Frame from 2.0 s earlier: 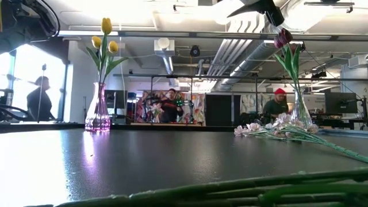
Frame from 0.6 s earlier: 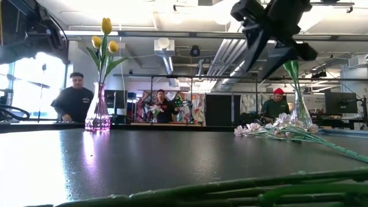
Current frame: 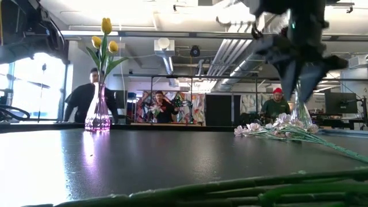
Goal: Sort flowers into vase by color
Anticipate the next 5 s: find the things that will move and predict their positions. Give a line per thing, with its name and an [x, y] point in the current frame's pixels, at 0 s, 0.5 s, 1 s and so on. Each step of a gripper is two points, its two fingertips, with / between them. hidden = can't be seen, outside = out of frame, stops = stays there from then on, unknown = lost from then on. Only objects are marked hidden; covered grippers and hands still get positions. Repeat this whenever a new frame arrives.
pale pink blossom bunch: [290, 133] [290, 133] [258, 90] [225, 48] [193, 6] [177, 5] [168, 6] [168, 7] hidden hidden hidden
right gripper: [288, 100]/[301, 103] [290, 137]/[309, 140] [258, 91]/[271, 94] [225, 46]/[234, 48] [193, 0]/[197, 1] outside outside outside [194, 5]/[201, 13] [196, 9]/[203, 20] [201, 9]/[210, 21]

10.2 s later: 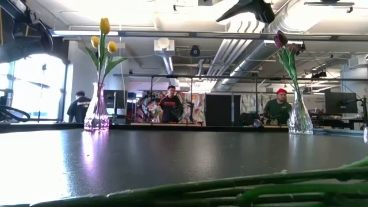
white flower bunch with long green leaves: [276, 192] [276, 192] [276, 192] [276, 192] [290, 191] [307, 190] [305, 160] [299, 94] [237, 29] [202, 10] [170, 10]
left gripper: outside outside outside outside outside [159, 2]/[153, 0] [161, 10]/[154, 0] [162, 8]/[154, 0] [159, 10]/[149, 1] [145, 30]/[129, 10] [143, 19]/[139, 9]
right gripper: [207, 5]/[216, 21] [223, 25]/[242, 42] [258, 23]/[272, 46] [286, 69]/[295, 75] outside outside outside [308, 91]/[328, 92] [217, 28]/[226, 34] [185, 3]/[188, 11] [178, 0]/[181, 7]

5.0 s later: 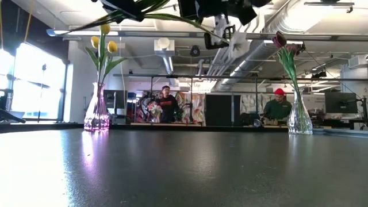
white flower bunch with long green leaves: [170, 10] hidden hidden hidden hidden hidden [124, 9] hidden hidden hidden hidden
right gripper: [178, 0]/[181, 7] outside outside outside outside outside outside outside [161, 21]/[170, 37] [166, 35]/[178, 50] [176, 45]/[191, 60]

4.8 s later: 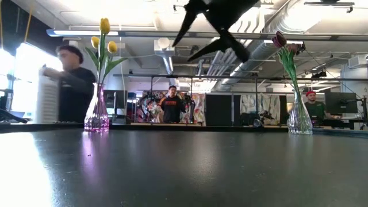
right gripper: [172, 47]/[187, 61] [182, 43]/[198, 59] [184, 48]/[201, 65] [186, 53]/[204, 69] [187, 58]/[205, 73] [185, 53]/[202, 69] [182, 46]/[198, 62] [179, 40]/[195, 56] [177, 39]/[193, 56] [174, 35]/[189, 52] [171, 31]/[186, 49]

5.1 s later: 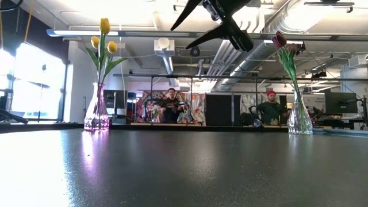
white flower bunch with long green leaves: hidden hidden hidden hidden hidden hidden [55, 12] [37, 13] [35, 129] stops
right gripper: [171, 30]/[185, 48] [170, 30]/[185, 48] [166, 23]/[180, 42] [164, 18]/[178, 39] [164, 14]/[178, 35] [163, 12]/[178, 35] [155, 0]/[162, 7] [154, 0]/[156, 4] [151, 7]/[152, 12] [105, 67]/[118, 88] [57, 121]/[72, 126]

